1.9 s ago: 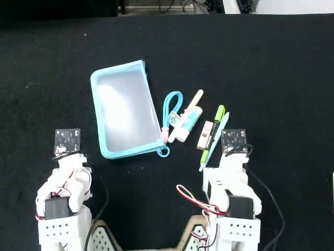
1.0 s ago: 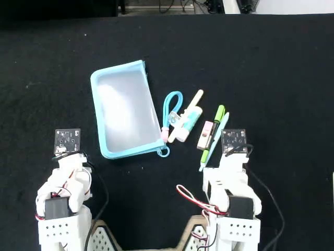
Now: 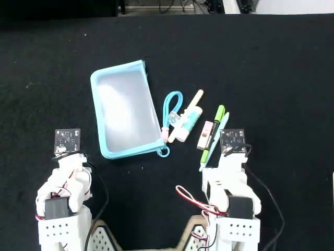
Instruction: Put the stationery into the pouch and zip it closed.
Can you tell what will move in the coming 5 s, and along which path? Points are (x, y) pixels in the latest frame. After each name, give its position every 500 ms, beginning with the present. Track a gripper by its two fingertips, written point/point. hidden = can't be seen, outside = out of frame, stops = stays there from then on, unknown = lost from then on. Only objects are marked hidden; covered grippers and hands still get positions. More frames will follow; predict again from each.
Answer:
translucent blue-edged zip pouch: (127, 110) (127, 110) (127, 110) (127, 110) (127, 110) (127, 110) (127, 110) (127, 110) (127, 110) (123, 109) (117, 107)
left gripper: (76, 157)/(79, 157) (76, 157)/(79, 157) (76, 157)/(79, 157) (58, 133)/(61, 133) (47, 106)/(50, 106) (68, 104)/(71, 104) (77, 111)/(80, 111) stops
right gripper: (223, 163)/(226, 163) (219, 155)/(222, 155) (215, 146)/(218, 146) (214, 144)/(217, 143) (214, 145)/(217, 144) (214, 138)/(218, 137) (216, 121)/(220, 120) (171, 115)/(175, 112) (158, 146)/(174, 137) (154, 151)/(171, 139) (147, 151)/(165, 139)

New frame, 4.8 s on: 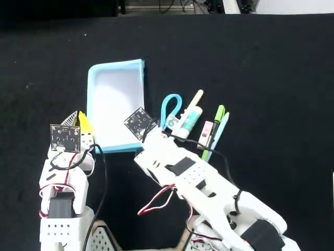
translucent blue-edged zip pouch: (116, 107) (117, 107) (117, 107) (117, 107) (116, 106) (115, 104) (119, 106) (120, 111) (122, 115) stops
white and teal glue stick: (189, 124) (189, 124) (189, 124) (189, 124) (190, 124) (193, 126) (197, 127) stops
left gripper: (77, 111)/(80, 111) (77, 111)/(80, 111) (77, 111)/(80, 111) (76, 111)/(79, 111) (73, 111)/(76, 111) (73, 111)/(76, 111) (71, 111)/(74, 111) (63, 112)/(66, 111) (54, 112)/(57, 112) stops
right gripper: (146, 150)/(164, 138) (150, 150)/(165, 136) (156, 150)/(165, 132) (159, 149)/(165, 132) (161, 146)/(164, 133) (157, 144)/(159, 139) (157, 147)/(160, 144) (158, 154)/(161, 151) (159, 162)/(161, 158) stops

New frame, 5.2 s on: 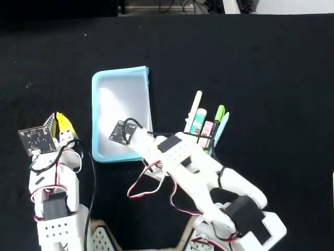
translucent blue-edged zip pouch: (122, 115) (118, 111) (115, 107) (112, 100) (112, 96) (114, 96) (121, 100) (132, 109) (140, 118) stops
left gripper: (54, 112)/(57, 112) (67, 112)/(70, 112) (80, 112)/(83, 112) (91, 114)/(94, 114) (100, 115)/(103, 116) (110, 119)/(113, 120) (106, 118)/(109, 119) (102, 116)/(105, 117) (101, 116)/(104, 117) (87, 112)/(90, 113) (86, 112)/(89, 113)
right gripper: (159, 163)/(161, 159) (146, 150)/(149, 146) (134, 137)/(136, 134) (124, 120)/(127, 117) (121, 116)/(124, 113) (122, 118)/(124, 115) (124, 132)/(127, 129) (128, 138)/(131, 135) (133, 137)/(137, 132) (149, 150)/(159, 143) (161, 162)/(177, 150)

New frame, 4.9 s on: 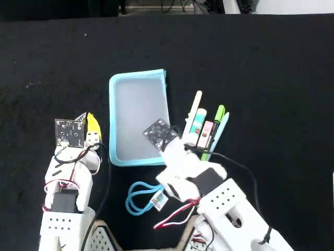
translucent blue-edged zip pouch: (140, 118) (139, 118) (139, 118) (139, 118) (139, 116) (144, 113) (144, 113) (144, 113) (143, 112) (140, 107) (123, 102)
right gripper: (162, 160)/(177, 149) (155, 170)/(177, 156) (163, 168)/(182, 157) (165, 172)/(180, 162) (173, 163)/(179, 160) (185, 163)/(189, 161) (187, 166)/(190, 163) (186, 165)/(190, 162) (185, 160)/(188, 158) (176, 141)/(180, 139) (137, 129)/(139, 126)

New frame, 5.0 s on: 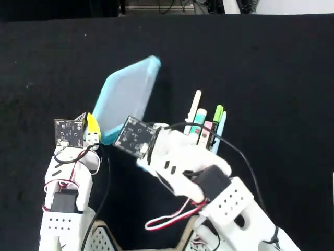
translucent blue-edged zip pouch: (123, 102) (115, 99) (118, 99) (119, 99) (123, 100) (130, 108) (135, 104) (132, 91) (135, 92) (128, 94) (125, 98)
left gripper: (86, 112)/(89, 113) (99, 115)/(102, 116) (104, 116)/(107, 117) (107, 117)/(110, 118) (84, 112)/(87, 113) (80, 112)/(83, 112) (97, 114)/(100, 115) (114, 119)/(118, 120) (112, 119)/(115, 121) (77, 114)/(80, 114) (52, 108)/(56, 107)
right gripper: (137, 129)/(139, 126) (117, 126)/(120, 123) (122, 130)/(125, 127) (124, 131)/(127, 128) (123, 137)/(126, 134) (117, 144)/(120, 140) (112, 128)/(115, 124) (118, 108)/(121, 105) (125, 118)/(127, 115) (113, 119)/(116, 115) (108, 112)/(111, 108)

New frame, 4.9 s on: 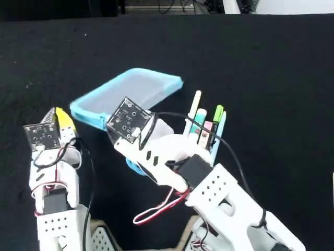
translucent blue-edged zip pouch: (124, 99) (127, 95) (124, 104) (122, 109) (119, 114) stops
left gripper: (54, 108)/(57, 107) (47, 108)/(51, 108) (47, 108)/(51, 108) (39, 110)/(45, 109) (30, 112)/(39, 110) (30, 119)/(52, 117) (33, 120)/(60, 118) (73, 120)/(104, 121) (85, 113)/(114, 113) (82, 111)/(111, 108) (80, 106)/(109, 103)
right gripper: (106, 120)/(109, 116) (116, 82)/(119, 78) (111, 60)/(115, 56) (111, 74)/(115, 70) (112, 87)/(115, 84) (110, 84)/(113, 81) (110, 89)/(114, 86) (112, 91)/(115, 87) stops

